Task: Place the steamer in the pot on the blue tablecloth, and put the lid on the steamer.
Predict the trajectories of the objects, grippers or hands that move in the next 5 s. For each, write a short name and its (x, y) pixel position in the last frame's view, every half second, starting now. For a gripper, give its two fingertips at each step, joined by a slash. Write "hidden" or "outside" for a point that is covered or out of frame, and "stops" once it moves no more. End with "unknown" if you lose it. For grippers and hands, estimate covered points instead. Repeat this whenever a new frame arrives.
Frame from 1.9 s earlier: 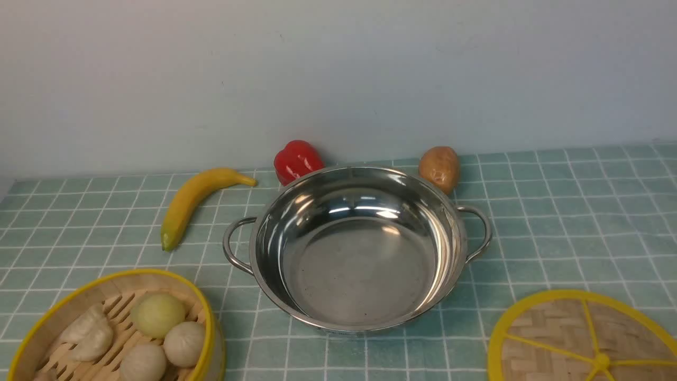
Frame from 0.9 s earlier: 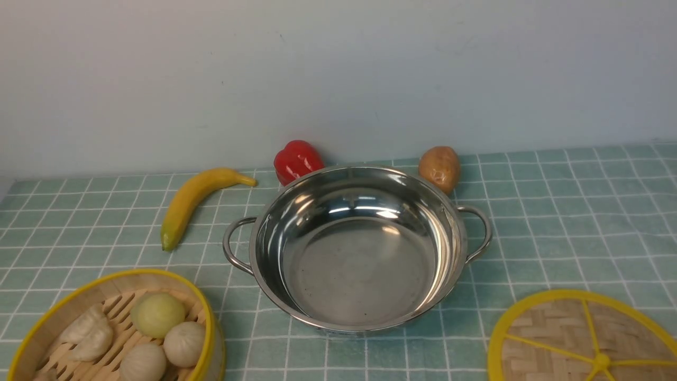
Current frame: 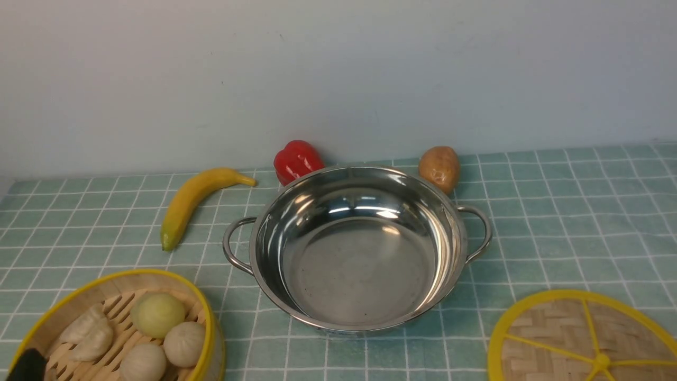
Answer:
bamboo steamer basket with dumplings: (116, 351) (116, 351) (116, 351) (116, 351) (116, 351) (116, 351) (116, 351) (116, 351) (116, 351) (111, 352) (135, 314)
robot's left gripper: outside/(39, 360) outside outside outside outside outside outside outside outside outside (125, 332)/(130, 337)

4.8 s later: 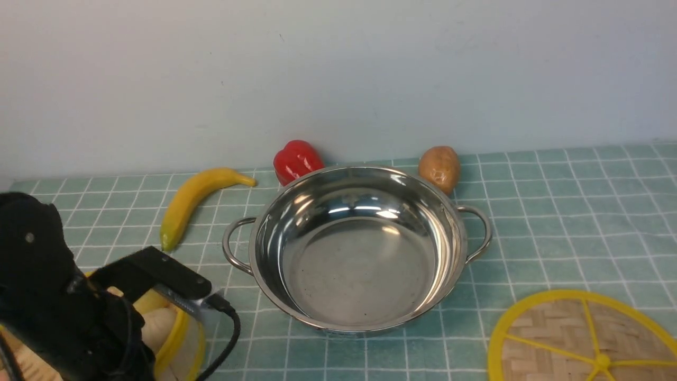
bamboo steamer basket with dumplings: (95, 345) (194, 268) (279, 216) (335, 211) (354, 233) (358, 241) (359, 249) stops
robot's left gripper: outside (184, 273)/(187, 279) (311, 266)/(312, 272) (348, 262)/(349, 268) (365, 286)/(366, 292) (370, 294)/(370, 299) (371, 286)/(374, 310) (326, 180)/(343, 222) outside outside outside

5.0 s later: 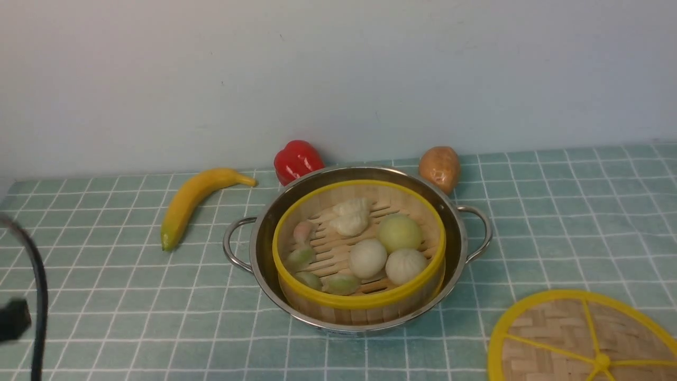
robot's right gripper: outside outside outside outside outside outside outside outside outside (609, 359)/(629, 343) (602, 356)/(624, 341)

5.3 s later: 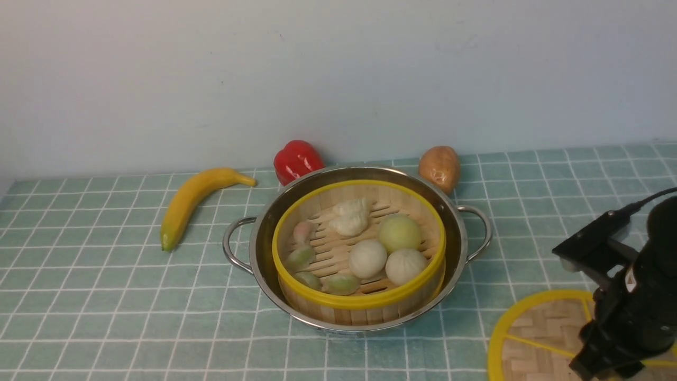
woven bamboo lid with yellow rim: (599, 367) (599, 367) (574, 271) (432, 170) (370, 206) (371, 206) (370, 211) (376, 209) (383, 206) (378, 210) (370, 216)
robot's right gripper: (598, 370)/(619, 356) (599, 372)/(611, 365) (587, 261)/(602, 255) (457, 157)/(467, 149) (386, 192)/(394, 182) (383, 189)/(391, 179) (382, 195)/(389, 185) (370, 187)/(377, 177) (390, 171)/(398, 160) (383, 206)/(389, 195) (378, 198)/(383, 187)

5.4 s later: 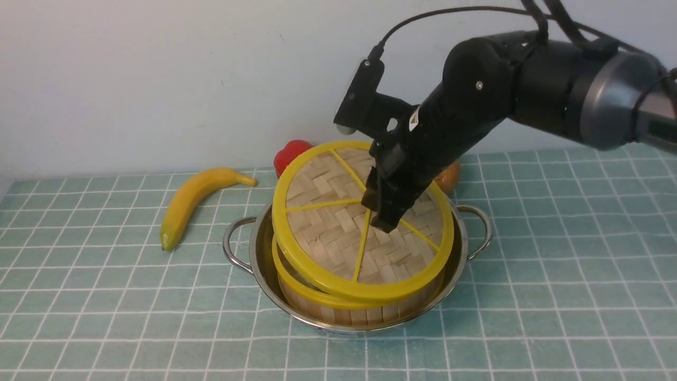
woven bamboo lid with yellow rim: (363, 221) (363, 234) (359, 230) (358, 238) stops
robot's right gripper: (371, 205)/(376, 195) (365, 213)/(369, 202) (360, 208)/(363, 197) (358, 217)/(362, 206) (355, 207)/(358, 196) (354, 214)/(357, 203) (354, 214)/(357, 203) (353, 194)/(365, 160) outside (443, 37)/(446, 35) outside

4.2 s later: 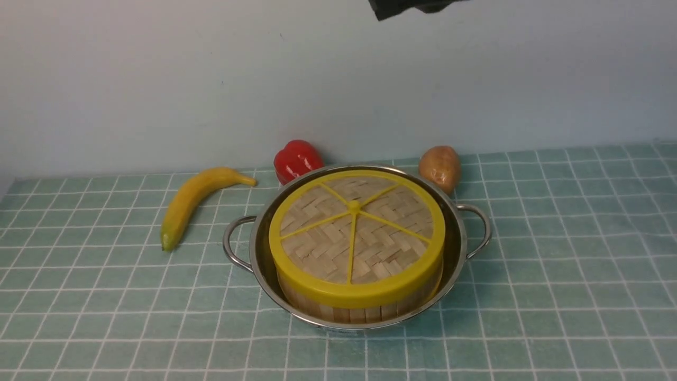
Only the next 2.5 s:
robot's right gripper: outside (573, 113)/(579, 110) outside outside outside outside

